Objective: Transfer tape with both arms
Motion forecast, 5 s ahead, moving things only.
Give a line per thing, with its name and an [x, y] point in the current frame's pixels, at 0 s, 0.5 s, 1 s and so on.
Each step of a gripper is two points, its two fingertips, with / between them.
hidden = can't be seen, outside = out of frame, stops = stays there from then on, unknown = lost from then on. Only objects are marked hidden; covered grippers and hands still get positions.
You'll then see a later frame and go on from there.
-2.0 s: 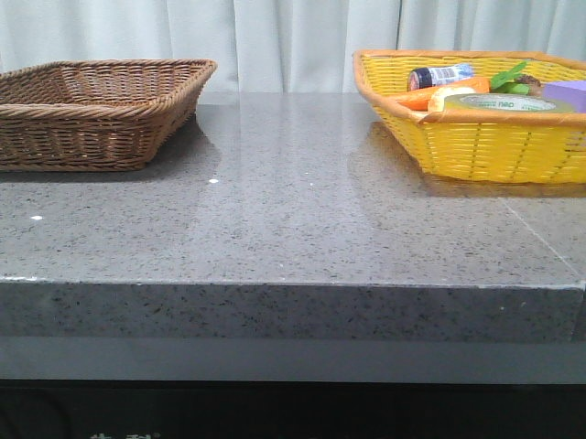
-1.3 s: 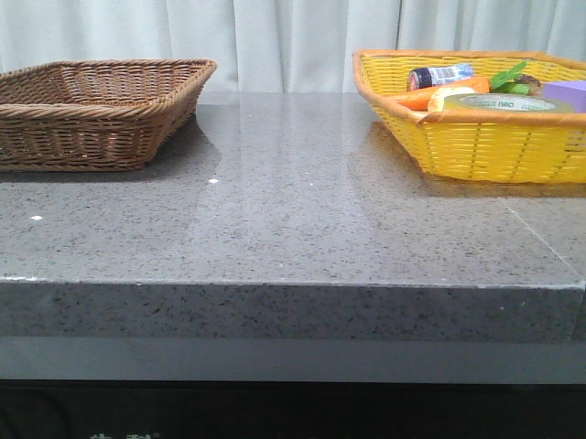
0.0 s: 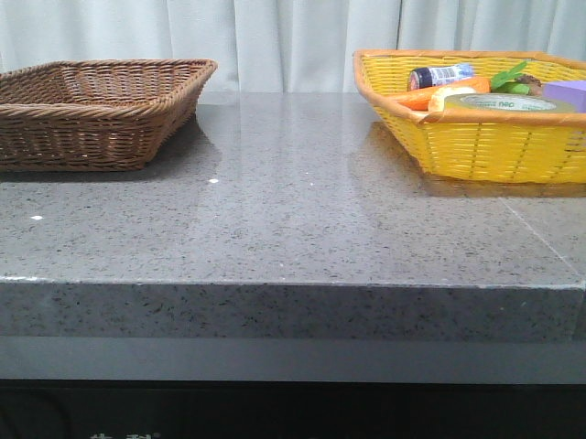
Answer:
yellow tape roll: [508, 123] [508, 123] [508, 123] [508, 123] [508, 123] [508, 123] [508, 123] [508, 119] [507, 96] [506, 73] hidden
right gripper: outside outside outside outside outside outside outside [513, 98]/[584, 103] [527, 89]/[577, 96] [540, 80]/[571, 89] outside

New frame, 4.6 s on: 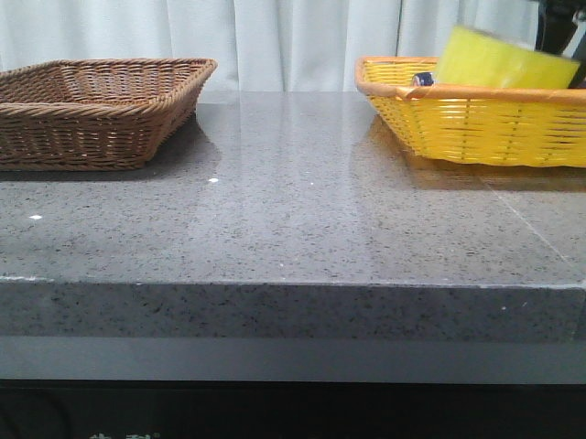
yellow tape roll: [505, 68] hidden hidden hidden [268, 64] [273, 112] [275, 152] stops
right gripper: [543, 78]/[570, 88] outside outside outside [282, 77]/[299, 75] [284, 124]/[298, 120] [277, 139]/[291, 131] outside outside outside outside

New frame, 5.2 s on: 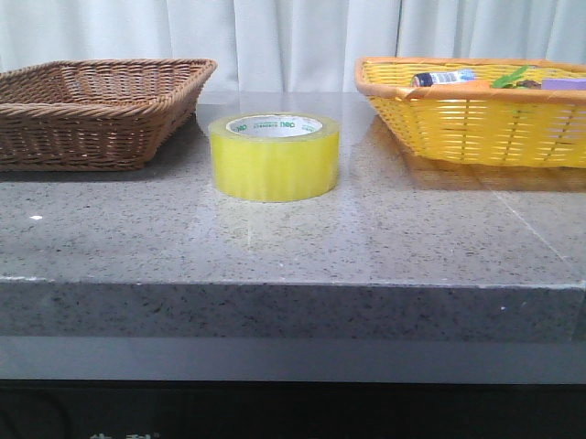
yellow tape roll: [274, 156] [274, 156] [274, 156] [274, 156] [274, 156] [274, 156] [269, 155] [273, 116] [258, 42] [197, 5] [84, 12]
left gripper: outside outside outside [222, 43]/[212, 31] [271, 133]/[258, 111] [285, 187]/[269, 159] [292, 201]/[279, 181] [303, 156]/[292, 144] [293, 70]/[280, 61] [241, 24]/[223, 18] [143, 26]/[112, 21]

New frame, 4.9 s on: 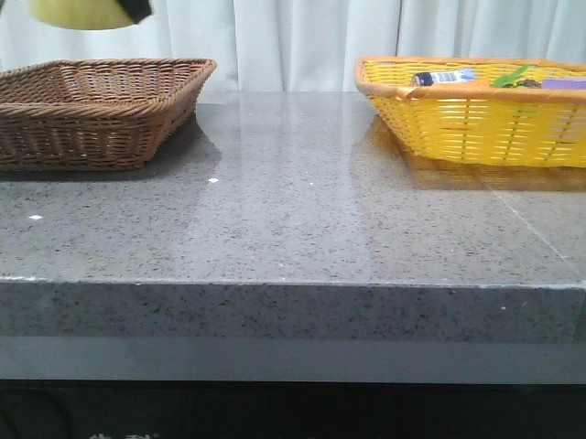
yellow tape roll: [86, 5] [73, 45] [61, 85] [55, 108] stops
left gripper: [144, 19]/[114, 15] [137, 59]/[102, 53] [130, 99]/[90, 91] [131, 82]/[83, 76] [138, 18]/[84, 16] outside outside outside outside outside outside

